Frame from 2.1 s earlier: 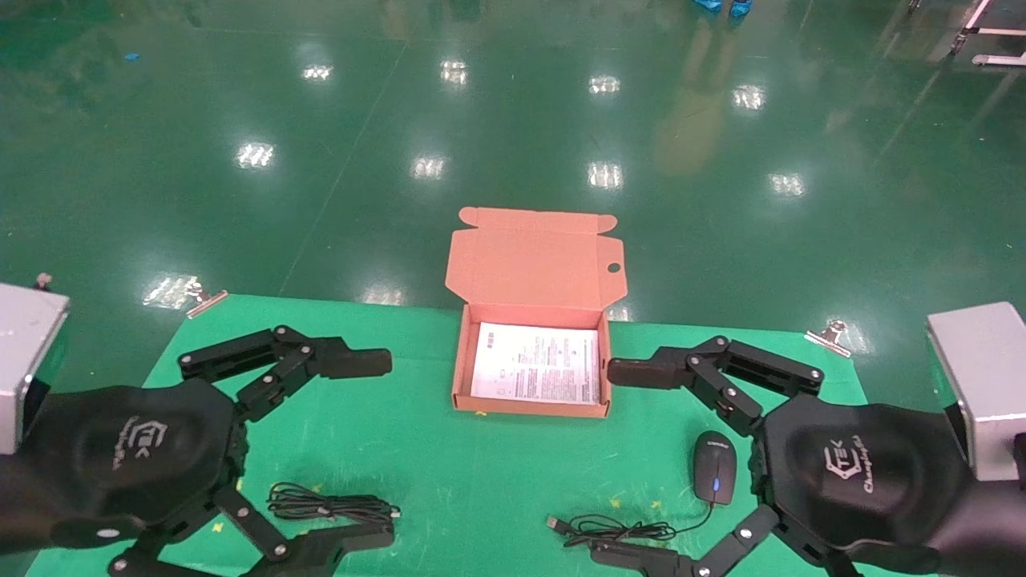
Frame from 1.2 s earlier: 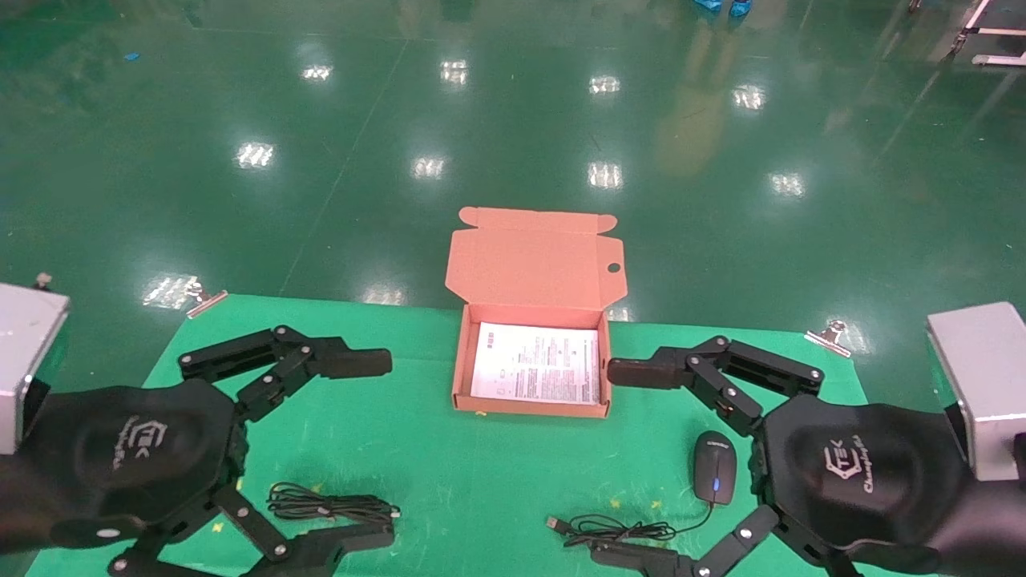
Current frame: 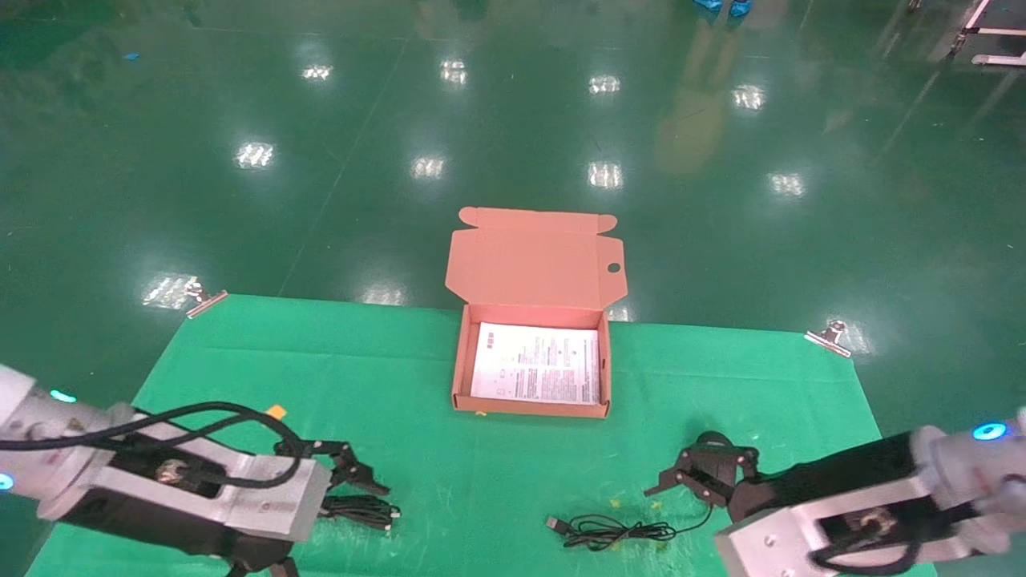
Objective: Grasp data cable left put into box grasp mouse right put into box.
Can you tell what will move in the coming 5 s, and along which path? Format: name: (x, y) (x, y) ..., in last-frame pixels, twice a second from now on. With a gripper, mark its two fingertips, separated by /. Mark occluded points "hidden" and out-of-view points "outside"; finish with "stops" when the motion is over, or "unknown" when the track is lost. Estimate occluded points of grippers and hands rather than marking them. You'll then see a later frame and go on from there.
black coiled data cable: (332, 505) (332, 505) (332, 505) (332, 505) (332, 505) (332, 505) (333, 506) (336, 509) (348, 449) (367, 349) (386, 248)
black wired mouse: (713, 468) (713, 468) (713, 468) (713, 468) (713, 468) (713, 468) (713, 468) (713, 468) (682, 415) (631, 326) (579, 237)
robot's left gripper: outside/(386, 510) outside/(349, 512) (299, 575)/(329, 502) (313, 563)/(329, 494) (328, 555)/(334, 490) (323, 554)/(330, 492) (326, 548)/(331, 500) (330, 535)/(332, 513) (331, 513)/(332, 503) (336, 404)/(337, 395) (376, 268)/(376, 259)
robot's right gripper: outside/(655, 512) outside/(672, 508) (725, 564)/(679, 498) (687, 565)/(656, 498) (658, 562)/(636, 498) (655, 562)/(634, 500) (651, 556)/(635, 509) (644, 542)/(638, 524) (664, 483)/(663, 477) (668, 303)/(668, 298) (575, 170)/(576, 165)

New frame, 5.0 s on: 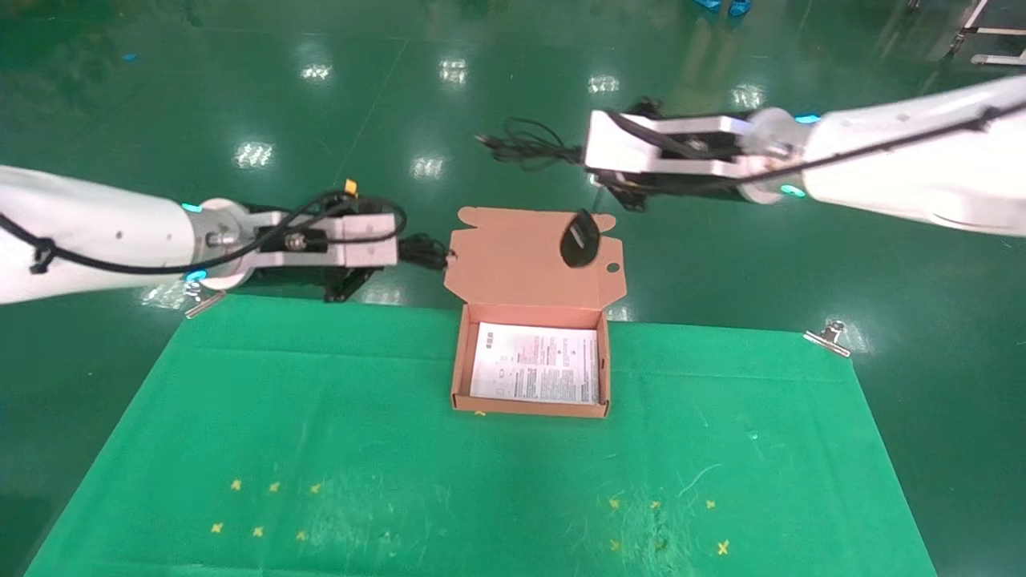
black coiled data cable: (386, 248) (394, 197) (361, 250) (306, 290) (289, 296) (289, 297) (300, 298) (350, 304) (431, 314) (511, 324) (519, 332)
black wired mouse: (579, 237) (543, 234) (553, 268) (535, 308) (517, 353) (504, 381) stops
robot's left gripper: (376, 268)/(376, 259) (382, 222)/(381, 213) (357, 259)/(356, 251) (301, 305)/(300, 296) (275, 315)/(274, 307) (274, 316)/(273, 307) (277, 316)/(277, 308) (355, 323)/(355, 315) (461, 329)/(462, 321) (507, 332)/(507, 324) (517, 341)/(518, 332)
robot's right gripper: (575, 170)/(576, 165) (539, 143)/(540, 138) (529, 179)/(530, 175) (509, 235)/(510, 231) (490, 287)/(491, 283) (525, 331)/(527, 327) (526, 351)/(528, 347) (559, 343)/(565, 328) (673, 312)/(690, 270) (734, 313)/(762, 254) (741, 315)/(770, 253)

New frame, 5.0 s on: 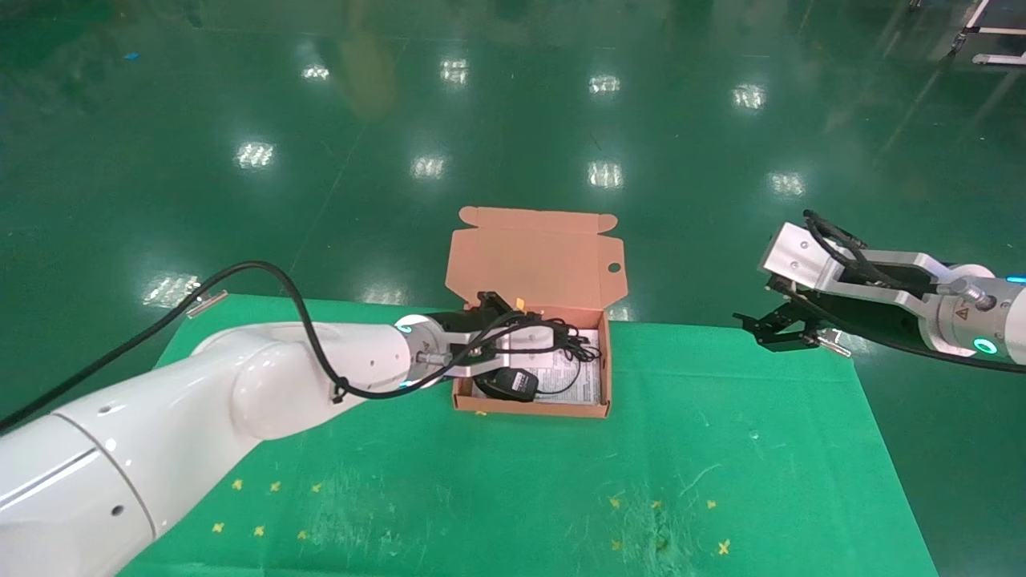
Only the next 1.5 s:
black coiled data cable: (519, 332) (520, 347) (521, 357) (521, 357)
robot's left gripper: (517, 341)/(518, 332) (506, 326)/(507, 306) (461, 250)/(457, 208) (463, 320)/(446, 265)
robot's right gripper: (741, 315)/(770, 253) (743, 303)/(773, 240) (760, 272)/(786, 204) (707, 336)/(732, 270)

